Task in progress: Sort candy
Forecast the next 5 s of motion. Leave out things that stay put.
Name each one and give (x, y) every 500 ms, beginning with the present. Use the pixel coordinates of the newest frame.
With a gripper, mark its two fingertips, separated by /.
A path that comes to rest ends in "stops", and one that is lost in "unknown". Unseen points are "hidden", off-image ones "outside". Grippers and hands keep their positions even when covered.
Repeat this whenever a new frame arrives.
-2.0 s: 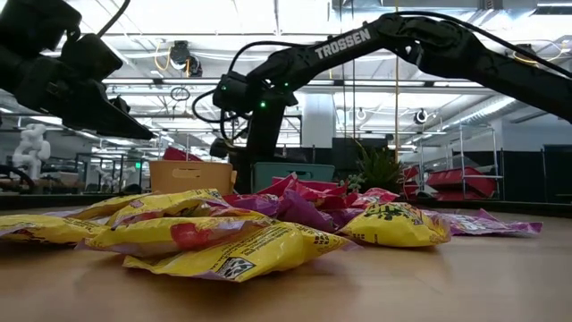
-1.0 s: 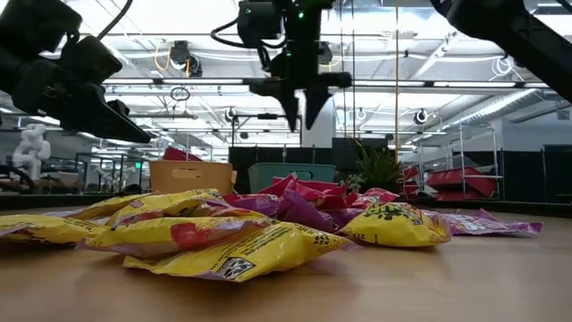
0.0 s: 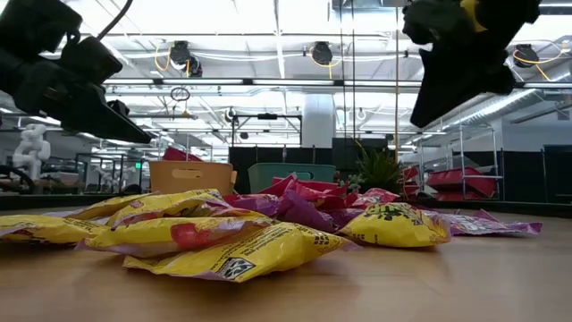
robot's left gripper: (150, 140)/(142, 137) (160, 129)/(158, 125) (172, 42)/(173, 26) (170, 44)/(174, 33) (154, 27)/(161, 21) (153, 28)/(161, 12) (155, 67)/(170, 50) (88, 78)/(115, 63) outside/(16, 51) outside outside
robot's right gripper: (413, 124)/(416, 125) (401, 128)/(402, 128) (403, 99)/(403, 100) (447, 63)/(446, 65) (429, 66)/(430, 68) (428, 69)/(429, 71) (430, 70)/(431, 72) (432, 71)/(434, 73) (439, 77)/(440, 79) stops

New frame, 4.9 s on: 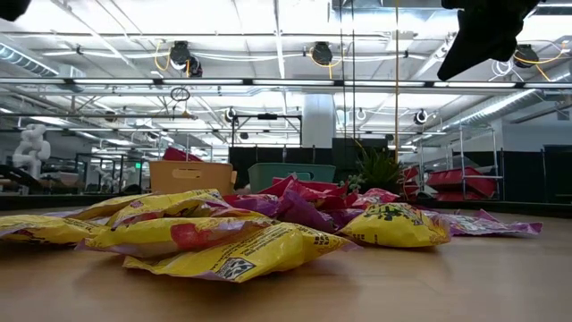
dark green basket: hidden hidden hidden (5, 148) (63, 98) (191, 62) (169, 86) (149, 100) (130, 142) (120, 168) (141, 174)
orange basket: (191, 182) (191, 182) (191, 182) (191, 182) (191, 182) (191, 182) (191, 182) (191, 182) (199, 182) (206, 182) (228, 182)
teal basket: (291, 182) (291, 182) (291, 182) (291, 182) (291, 182) (291, 182) (291, 182) (291, 182) (291, 182) (292, 182) (309, 182)
yellow candy packet: (166, 207) (166, 207) (166, 207) (179, 204) stops
robot's left gripper: outside outside outside outside (57, 86)/(57, 85) (181, 58)/(181, 58) (189, 63)/(188, 63) (158, 77)/(158, 77) (125, 118)/(125, 118) (141, 156)/(141, 156) (173, 178)/(172, 178)
robot's right gripper: (439, 77)/(440, 79) (439, 77)/(439, 79) (439, 77)/(439, 78) (439, 77)/(439, 78) (439, 77)/(439, 78) (433, 74)/(434, 75) (425, 84)/(427, 85) (406, 101)/(408, 102) (405, 101)/(407, 102) (400, 98)/(402, 99) (391, 93)/(393, 94)

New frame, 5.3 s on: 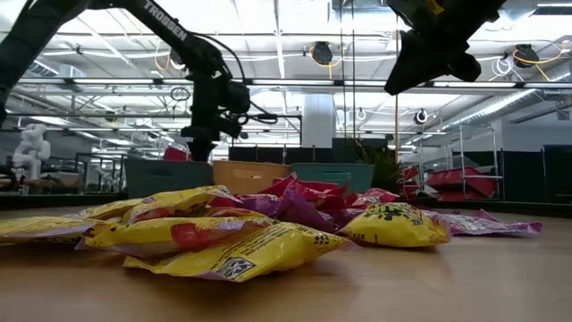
robot's left gripper: (201, 172)/(201, 172) (177, 171)/(177, 170) (182, 171)/(181, 171) (182, 159)/(181, 159) (206, 85)/(206, 80) (175, 71)/(176, 62) (151, 73)/(152, 64) (151, 76)/(152, 68) stops
robot's right gripper: (387, 91)/(389, 93) (387, 91)/(389, 92) (386, 91)/(389, 92) (376, 73)/(379, 75) (337, 64)/(339, 67) (273, 79)/(274, 81) (252, 131)/(255, 134) (246, 166)/(249, 167) stops

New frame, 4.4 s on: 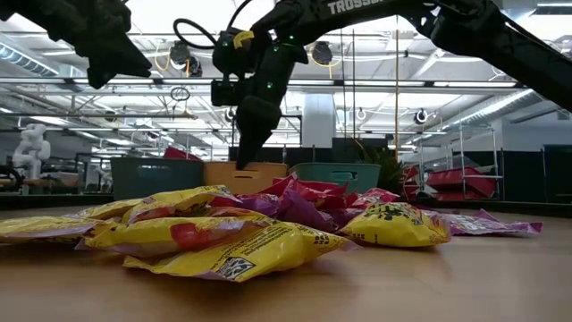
robot's left gripper: (151, 77)/(152, 69) (151, 77)/(152, 70) (151, 78)/(153, 70) (152, 78)/(153, 70) (152, 77)/(152, 71) (152, 77)/(152, 71) (152, 77)/(152, 71) (153, 80)/(153, 75) (146, 87)/(150, 84) stops
robot's right gripper: (241, 168)/(241, 168) (244, 169)/(244, 169) (242, 156)/(242, 156) (275, 98)/(277, 102) (288, 62)/(289, 67) (320, 75)/(320, 79) (355, 46)/(356, 51) (355, 74)/(358, 76) (355, 82)/(359, 83) (336, 108)/(340, 109) (341, 78)/(345, 81)

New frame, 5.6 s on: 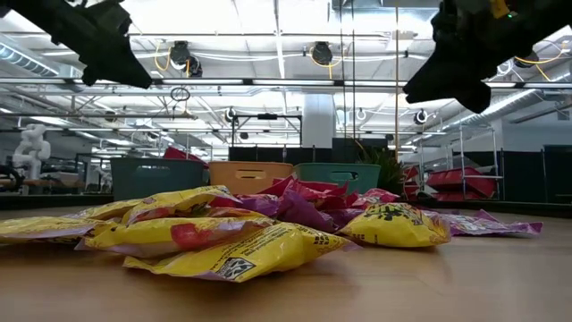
pink candy packet: (377, 199) (377, 199) (377, 199) (377, 199) (377, 199) (378, 199) (380, 189) (387, 134) (359, 106) (342, 139) (347, 178)
robot's left gripper: (150, 88)/(153, 84) (163, 91)/(165, 86) (185, 95)/(188, 91) (211, 109)/(212, 106) (200, 132)/(201, 128) stops
robot's right gripper: (405, 90)/(408, 98) (408, 91)/(408, 96) (409, 111)/(410, 115) (416, 127)/(420, 133) (416, 177)/(428, 178) (387, 215)/(405, 211) (403, 208)/(404, 208) (398, 131)/(398, 131) (365, 93)/(365, 93) (341, 122)/(342, 122) (337, 121)/(343, 123)

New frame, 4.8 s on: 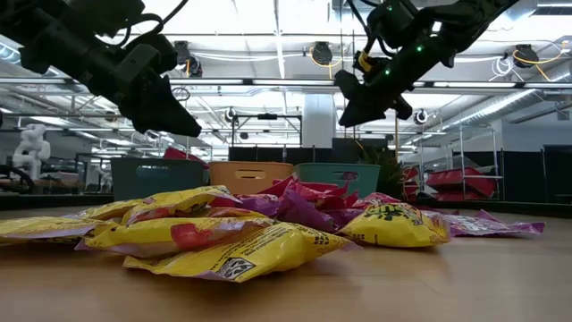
red Skittles packet: (316, 191) (316, 191) (316, 191) (316, 191) (316, 191) (314, 187) (303, 168) (286, 142) (258, 116) (262, 139) hidden
robot's right gripper: (339, 123)/(344, 125) (334, 120)/(341, 123) (346, 97)/(352, 102) (379, 127)/(385, 131) (368, 141)/(371, 145) (330, 170)/(333, 171) (302, 180)/(303, 179) (296, 109)/(296, 109) (256, 89)/(256, 89) (257, 110)/(259, 111) (262, 100)/(270, 104)

